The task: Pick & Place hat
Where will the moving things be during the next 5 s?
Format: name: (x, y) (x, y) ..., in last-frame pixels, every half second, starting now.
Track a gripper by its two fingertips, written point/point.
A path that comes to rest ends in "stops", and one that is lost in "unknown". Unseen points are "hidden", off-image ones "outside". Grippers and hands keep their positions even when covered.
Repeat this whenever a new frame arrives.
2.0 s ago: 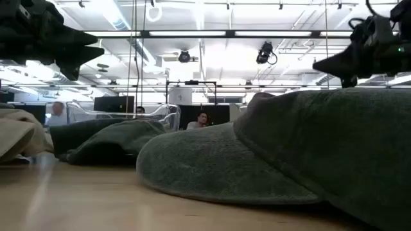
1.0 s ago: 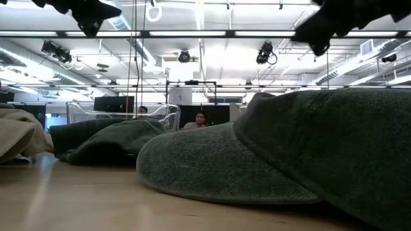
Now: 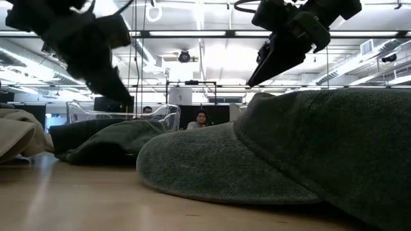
dark green cap: (110, 141) (112, 141) (120, 125) (131, 62) (130, 73) (130, 93) (130, 116) (133, 130) (137, 131) stops
dark green cap: (302, 157) (302, 157) (303, 158) (310, 160) stops
clear plastic bin: (123, 127) (123, 127) (123, 127) (123, 127) (123, 127) (124, 127) (125, 127) (131, 128) (137, 128) stops
robot's left gripper: (132, 104)/(129, 99) (128, 132)/(126, 133) (129, 125)/(129, 125) (130, 62)/(130, 62) (134, 60)/(133, 61) (134, 81)/(133, 81) (132, 102)/(131, 103) (132, 122)/(129, 125) (144, 108)/(136, 116) (144, 79)/(136, 83) (74, 94)/(61, 92)

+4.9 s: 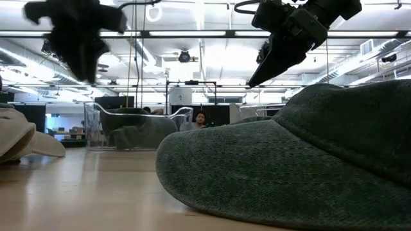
beige cap: (19, 135) (19, 135) (19, 135) (50, 113) (88, 85) (140, 72) (185, 75) (199, 78) (202, 77) (245, 66) (281, 104)
robot's left gripper: (90, 85)/(80, 82) (32, 105)/(11, 103) (10, 119)/outside (12, 115)/(11, 115) (105, 66)/(105, 65) (155, 54)/(155, 54) (198, 55)/(198, 55) (198, 55)/(198, 56) (198, 59)/(199, 61) stops
robot's right gripper: (252, 82)/(250, 85) (249, 79)/(247, 82) (249, 79)/(247, 82) (227, 51)/(225, 56) (192, 12)/(192, 20) outside/(190, 8) (195, 41)/(198, 46) (206, 64)/(209, 64) (209, 68)/(210, 68) (255, 49)/(256, 49) (283, 84)/(283, 84)

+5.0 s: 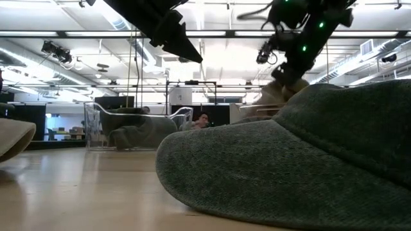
beige cap: (281, 104) (277, 127) stops
beige cap: hidden hidden hidden hidden hidden hidden hidden (340, 106) (303, 65) (289, 81) (275, 97)
robot's right gripper: (283, 84)/(283, 84) (276, 112)/(277, 111) (268, 111)/(272, 106) (290, 74)/(290, 73) (367, 112)/(364, 112) (364, 136)/(361, 136) (358, 144)/(358, 144) (339, 80)/(339, 80) (288, 41)/(288, 41) (282, 59)/(282, 59) (279, 87)/(279, 87)

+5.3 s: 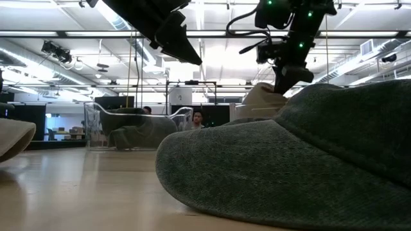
beige cap: (268, 108) (268, 107) (267, 106) (272, 103) (275, 110) (277, 114) (275, 120) stops
beige cap: (8, 139) (8, 139) (8, 139) (8, 139) (8, 139) (8, 139) (8, 139) (8, 139) (8, 139) (8, 139) (22, 128)
robot's left gripper: (195, 62)/(200, 63) (195, 62)/(200, 63) (195, 63)/(199, 64) (195, 63)/(199, 64) (195, 63)/(199, 64) (195, 63)/(199, 64) (194, 63)/(199, 64) (190, 56)/(193, 55) (89, 60)/(73, 41) outside outside
robot's right gripper: (276, 99)/(275, 98) (273, 83)/(272, 78) (280, 105)/(280, 103) (283, 99)/(283, 99) (294, 92)/(294, 92) (288, 108)/(288, 108) (286, 122)/(284, 121) (288, 94)/(284, 94) (255, 60)/(252, 63) (258, 62)/(253, 65) (244, 52)/(240, 56)

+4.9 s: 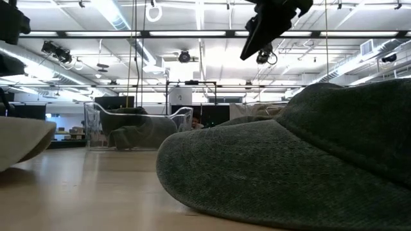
beige cap: (14, 141) (55, 77) (166, 87) (200, 80) (221, 81) (229, 81) (236, 81) (271, 90) (295, 101) (282, 114) (281, 114)
robot's left gripper: outside (61, 95)/(60, 94) (167, 82)/(169, 82) (191, 70)/(193, 69) (197, 64)/(197, 64) (199, 66)/(200, 66) (195, 72)/(202, 71) (192, 76)/(198, 76) stops
robot's right gripper: (247, 55)/(243, 58) (212, 37)/(210, 44) (183, 25)/(181, 29) (210, 68)/(209, 64) (217, 73)/(217, 66) (225, 76)/(225, 75) (235, 67)/(235, 67) (274, 51)/(274, 51) (285, 94)/(285, 94) (286, 117)/(286, 117) (285, 117)/(284, 115)

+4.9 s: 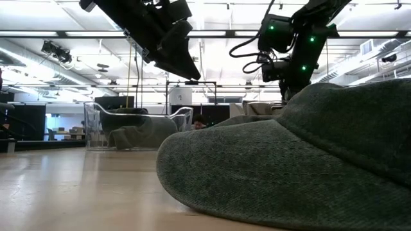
beige cap: (281, 114) (281, 110) (284, 110) (290, 115) (291, 112) (292, 110) stops
grey-green cap: (252, 136) (252, 136) (252, 136) (252, 136) (252, 136) (252, 136) (231, 119) (197, 91) (163, 73) (151, 78) (151, 89)
robot's left gripper: (191, 77)/(198, 77) (191, 77)/(198, 77) (191, 77)/(198, 77) (191, 77)/(198, 77) (200, 82)/(205, 73) (234, 107)/(242, 101) (239, 141)/(246, 141) (226, 98)/(226, 98) (160, 52)/(160, 52) (150, 59)/(150, 59) (152, 66)/(152, 66)
robot's right gripper: (286, 119)/(285, 118) (278, 91)/(276, 85) (285, 111)/(285, 110) (293, 132)/(293, 132) (288, 100)/(289, 100) (281, 93)/(281, 94) (276, 91)/(277, 92) (276, 91)/(277, 92) (274, 90)/(275, 92) (269, 89)/(270, 90) (267, 88)/(268, 89)

